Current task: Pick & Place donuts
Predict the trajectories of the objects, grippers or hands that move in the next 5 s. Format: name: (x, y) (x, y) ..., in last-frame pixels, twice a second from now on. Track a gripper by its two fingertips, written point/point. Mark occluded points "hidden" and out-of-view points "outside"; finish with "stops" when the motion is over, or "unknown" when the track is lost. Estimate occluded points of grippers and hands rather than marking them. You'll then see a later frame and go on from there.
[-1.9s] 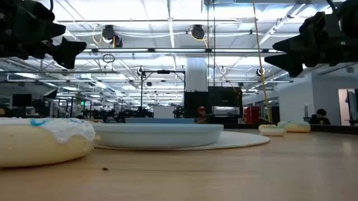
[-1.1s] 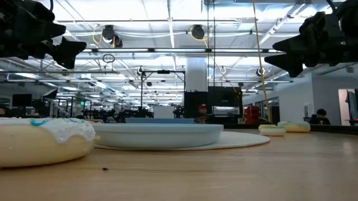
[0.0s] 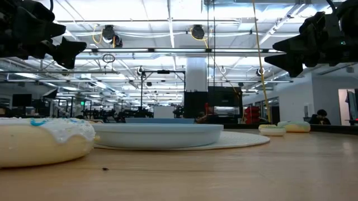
green frosted donut: (294, 127) (294, 127) (294, 127) (294, 127) (294, 127) (294, 127) (294, 127) (296, 127) (290, 121) (258, 97) (217, 63)
robot's right gripper: (273, 67)/(268, 77) (273, 67)/(268, 77) (273, 67)/(268, 77) (272, 65)/(268, 79) (268, 68)/(269, 82) (281, 108)/(292, 107) (280, 129)/(291, 125) (292, 139)/(303, 133) (293, 137)/(300, 134) (275, 115)/(276, 115) (212, 58)/(212, 59)

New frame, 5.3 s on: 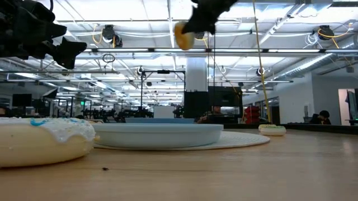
green frosted donut: (184, 35) (164, 61) (162, 33) hidden hidden (177, 24) (178, 65) (176, 83) (174, 95) (159, 109) (150, 118)
robot's right gripper: (182, 40)/(183, 40) (165, 67)/(165, 67) (160, 48)/(160, 48) outside outside (177, 65)/(177, 65) (175, 65)/(175, 65) (177, 94)/(177, 94) (172, 102)/(172, 102) (169, 102)/(171, 100) (163, 93)/(167, 91)

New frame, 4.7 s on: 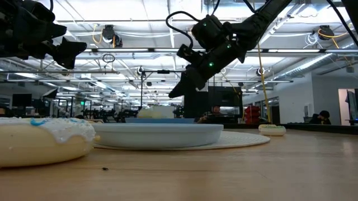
robot's left gripper: (88, 46)/(68, 32) (88, 47)/(68, 31) (88, 46)/(68, 31) (88, 43)/(70, 28) (89, 40)/(71, 23) (93, 42)/(80, 25) (97, 51)/(90, 36) (97, 52)/(91, 36) (97, 60)/(94, 45) (86, 89)/(96, 83) (79, 103)/(94, 104)
robot's right gripper: (168, 102)/(171, 99) (167, 69)/(171, 70) (226, 28)/(226, 38) (253, 41)/(252, 51) (271, 27)/(262, 41) (295, 12)/(278, 28) (306, 17)/(287, 33) (286, 36)/(277, 48) (280, 47)/(273, 53) stops

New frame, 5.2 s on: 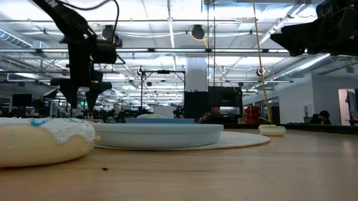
chocolate frosted donut: (90, 124) (90, 124) (91, 124) (97, 119) (114, 106) (136, 91) (149, 77) (157, 63) (165, 49) (159, 60) (154, 90)
robot's left gripper: (75, 110)/(90, 113) (77, 123)/(92, 126) (82, 125)/(92, 127) (89, 123)/(90, 123) (122, 104)/(124, 103) (144, 90)/(146, 89) (160, 72)/(160, 71) (175, 43)/(175, 44) (175, 36)/(176, 37) (156, 63)/(158, 63) (152, 88)/(154, 88)

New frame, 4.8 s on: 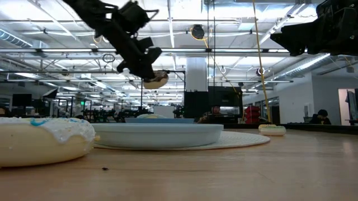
chocolate frosted donut: (156, 80) (151, 106) hidden hidden hidden hidden hidden hidden hidden hidden hidden
white frosted donut with sprinkles: (38, 142) (38, 142) (38, 142) (38, 142) (38, 142) (38, 142) (38, 142) (38, 142) (38, 142) (38, 142) (30, 122)
robot's left gripper: (155, 82)/(156, 81) (149, 106)/(151, 107) (148, 111)/(153, 111) (145, 107)/(154, 109) (154, 91)/(152, 88) (111, 77)/(100, 69) (67, 80)/(52, 63) (56, 116)/(39, 112) (47, 139)/(28, 143) (38, 141)/(25, 143) (10, 128)/(6, 128)

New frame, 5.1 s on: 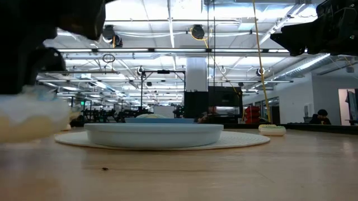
white frosted donut with sprinkles: (28, 116) (96, 61) (163, 69) (175, 73) (182, 95) (179, 101) (179, 101) (180, 103) (175, 114) (172, 119) (172, 119)
robot's left gripper: (13, 114)/(10, 113) (101, 65)/(100, 65) (163, 71)/(163, 71) (174, 69)/(175, 69) (177, 96)/(178, 96) (175, 100)/(176, 101) (175, 100)/(176, 101) (176, 101)/(177, 101) (172, 100)/(177, 101) (171, 84)/(177, 84) (171, 47)/(175, 45)

